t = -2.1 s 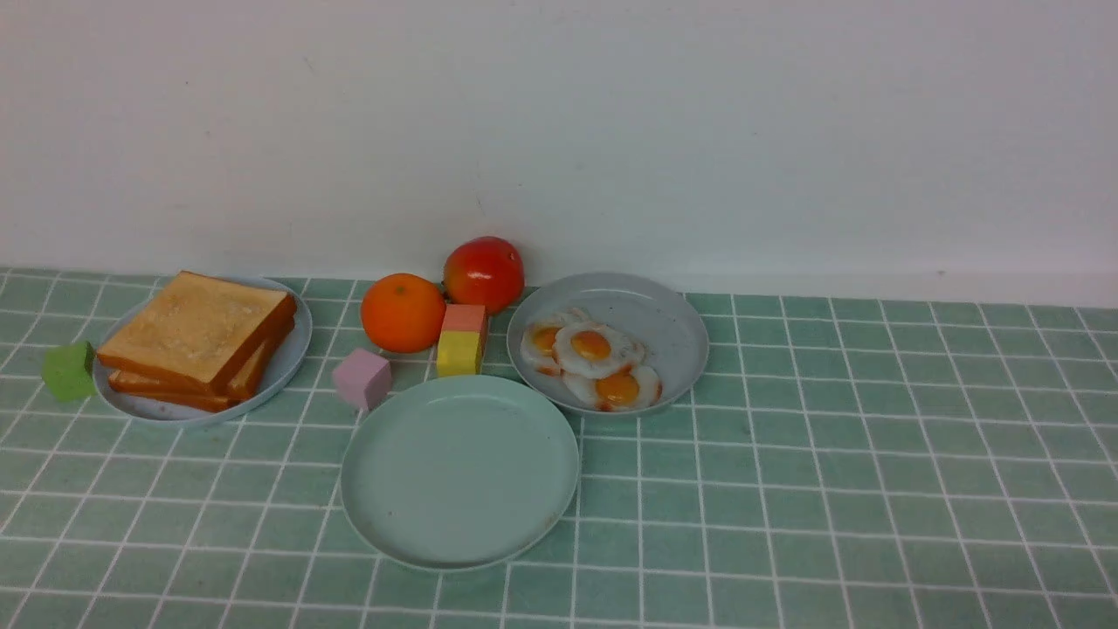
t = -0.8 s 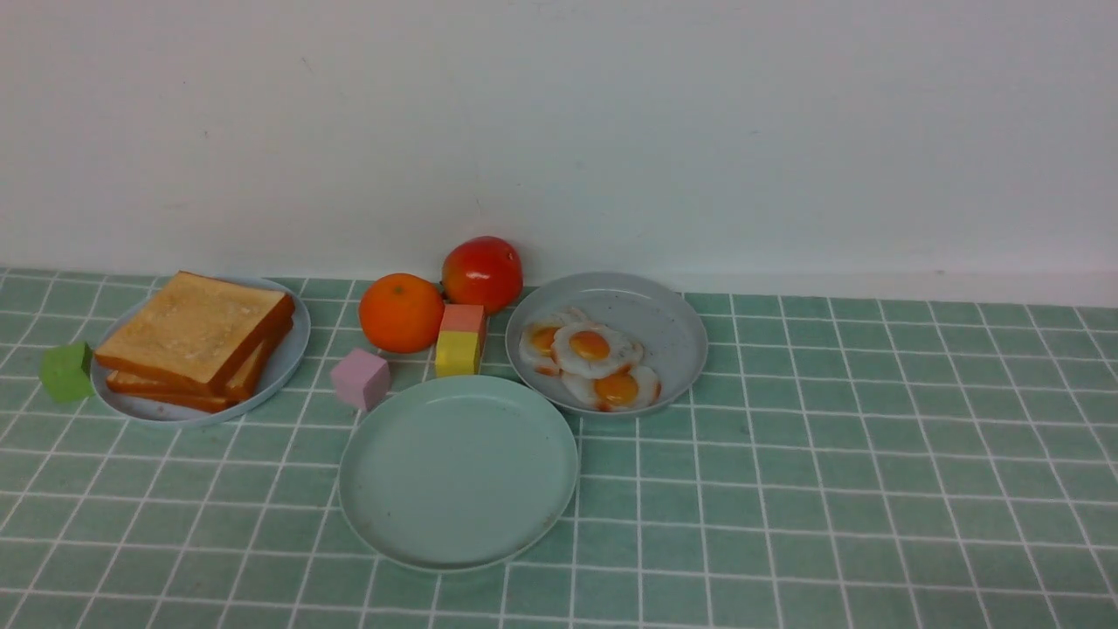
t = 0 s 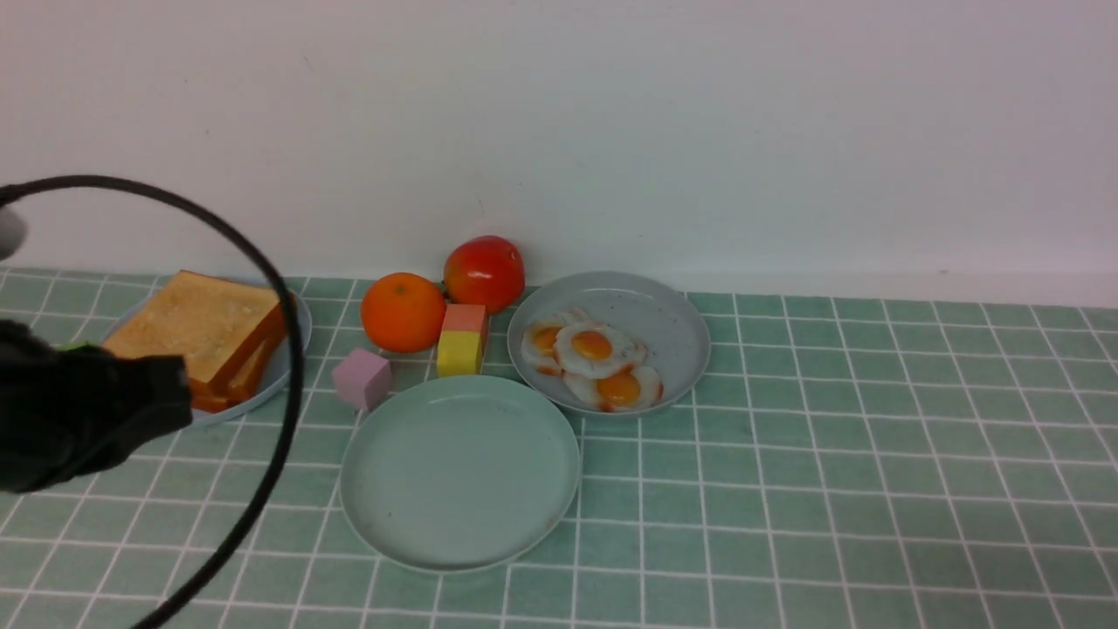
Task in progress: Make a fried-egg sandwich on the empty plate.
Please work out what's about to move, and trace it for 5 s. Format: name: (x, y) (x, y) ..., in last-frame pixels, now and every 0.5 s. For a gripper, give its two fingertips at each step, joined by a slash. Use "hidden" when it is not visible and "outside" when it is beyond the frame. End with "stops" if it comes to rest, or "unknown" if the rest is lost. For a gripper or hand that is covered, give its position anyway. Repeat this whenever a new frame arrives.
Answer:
toast slice: (197, 330) (197, 330) (197, 330) (197, 330) (229, 338) (388, 377) (463, 458) (464, 472) stops
robot's left gripper: (178, 406)/(178, 406) (233, 374)/(233, 374) (207, 313)/(244, 326) (216, 352)/(255, 369) (226, 349)/(231, 351) (399, 391)/(403, 394) (475, 479)/(488, 491) (434, 327)/(481, 351) (213, 496)/(213, 496) (200, 514)/(200, 514) (194, 537)/(194, 537)
robot's right gripper: outside outside outside (1116, 528)/outside (1115, 546)/outside (1105, 539)/(1114, 533) (1099, 527)/(1116, 516) (986, 374)/(1024, 366) (737, 315)/(761, 313) (589, 329)/(621, 296) (552, 365)/(597, 315)

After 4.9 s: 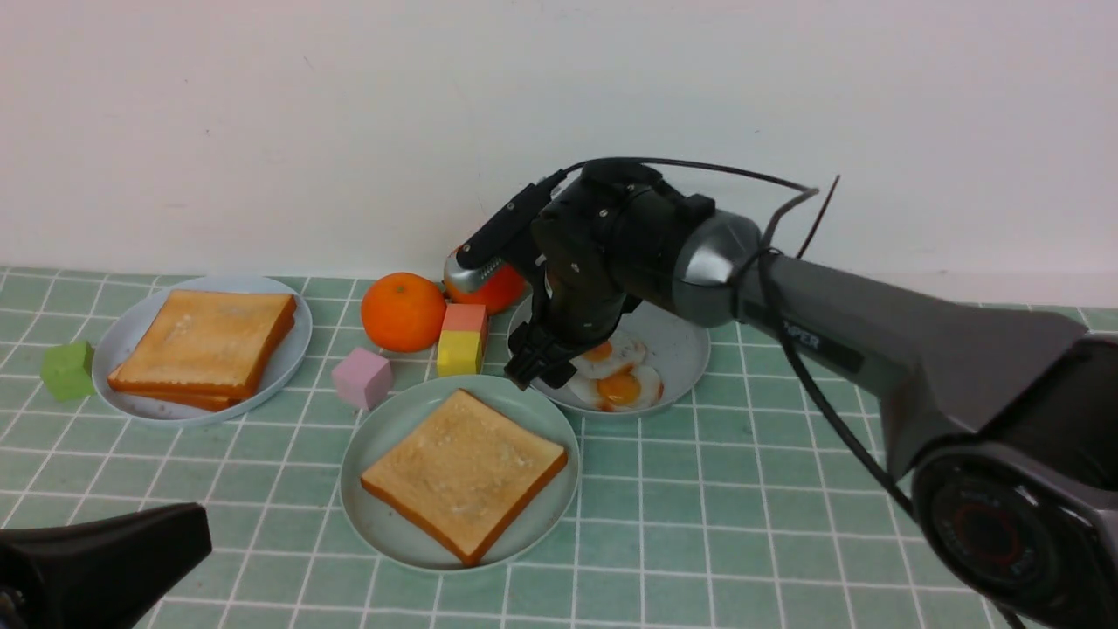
fried egg: (597, 351) (594, 346) (594, 335) (590, 328) (596, 309) (468, 402) (467, 418) (467, 433) (468, 467) stops
fried egg: (613, 386) (618, 383) (636, 365) (636, 346) (608, 377) (608, 377) hidden hidden hidden (608, 377) (608, 377)
robot's left gripper: (197, 527)/(197, 527) (188, 561)/(188, 561) (187, 567)/(187, 567) (186, 570)/(186, 570) (172, 583)/(172, 583) (155, 580)/(157, 580) (155, 580)/(157, 581) (154, 580)/(158, 581) (157, 585)/(164, 587) (267, 567)/(274, 569) (276, 387)/(276, 387)
robot's right gripper: (548, 365)/(594, 315) (558, 378)/(600, 327) (580, 359)/(595, 341) (596, 310)/(603, 302) (599, 297)/(606, 289) (466, 370)/(474, 360) (468, 393)/(475, 383) (453, 406)/(465, 392) (412, 471)/(470, 411) (551, 215)/(572, 197) (990, 313)/(990, 313)

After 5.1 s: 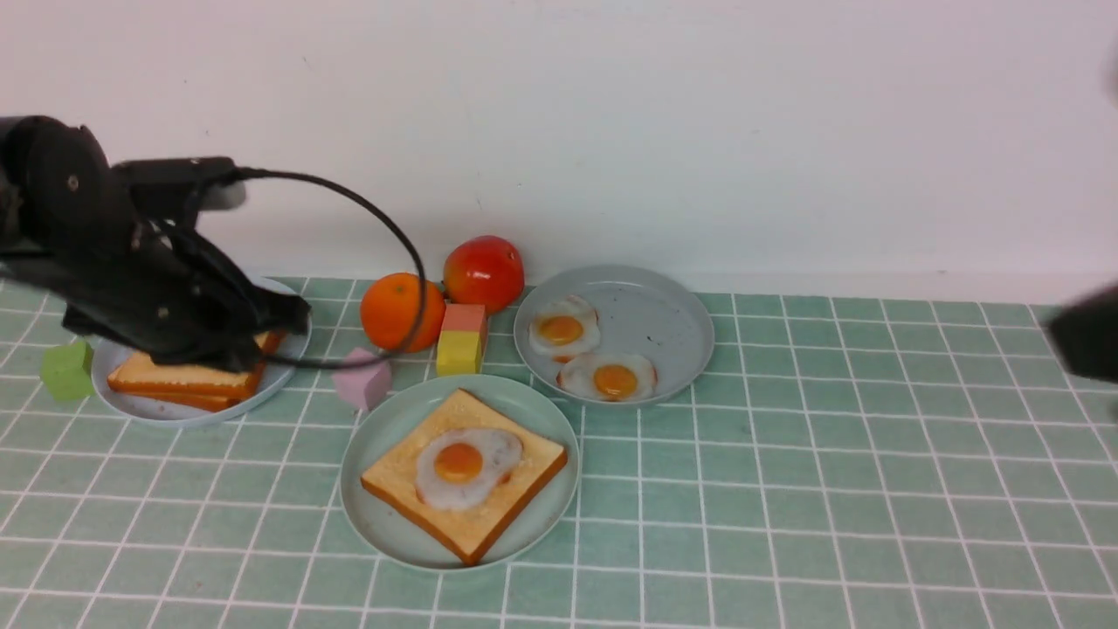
toast slice: (203, 344) (203, 344) (250, 363) (328, 394) (400, 423) (441, 443) (467, 458) stops
robot's left gripper: (251, 359)/(251, 359) (226, 305)/(272, 315) (244, 339)/(280, 350) (226, 319)/(237, 322) (461, 420)/(470, 428) (512, 450)/(519, 459) (501, 454)/(521, 479) (512, 366)/(535, 381) (354, 486)/(354, 486) (350, 557)/(350, 557) (349, 582)/(349, 582)
robot's right gripper: (1065, 334)/(1066, 334) outside outside outside outside outside outside outside outside outside (1034, 590)/(1036, 587)

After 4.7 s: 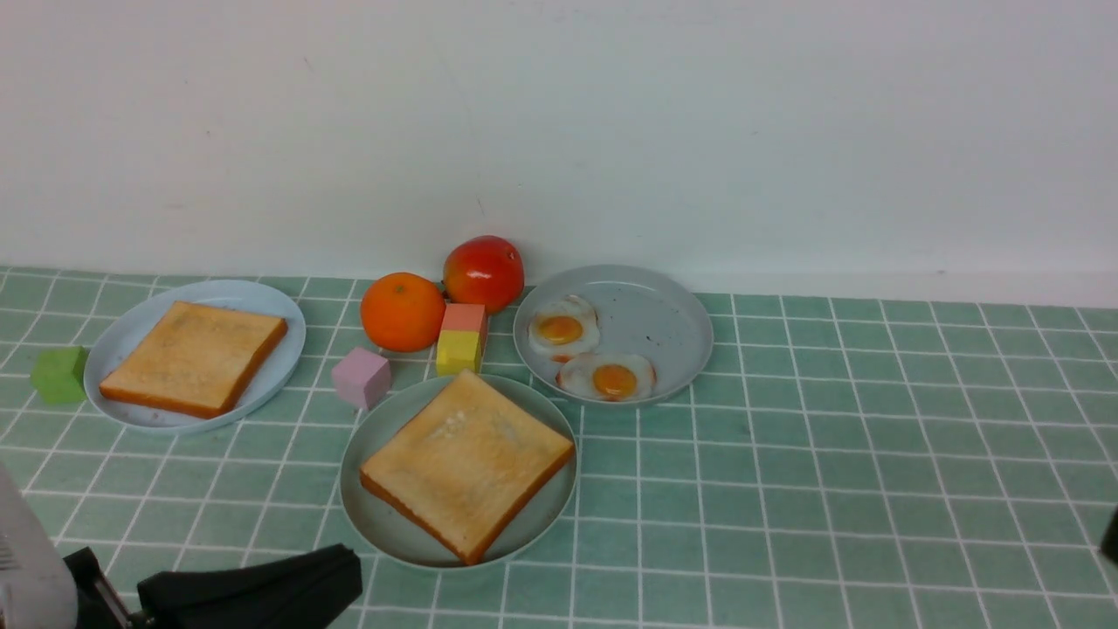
robot's left gripper: (350, 573)/(350, 573) (349, 582)/(349, 582) (350, 582)/(350, 583) (349, 582)/(351, 584) (348, 581)/(352, 585) (348, 581)/(352, 585) (348, 581)/(352, 585) (348, 581)/(352, 585) (252, 567)/(252, 567) outside outside
robot's right gripper: (1113, 525)/(1115, 523) (1054, 583)/(1056, 580) outside outside outside outside outside stops

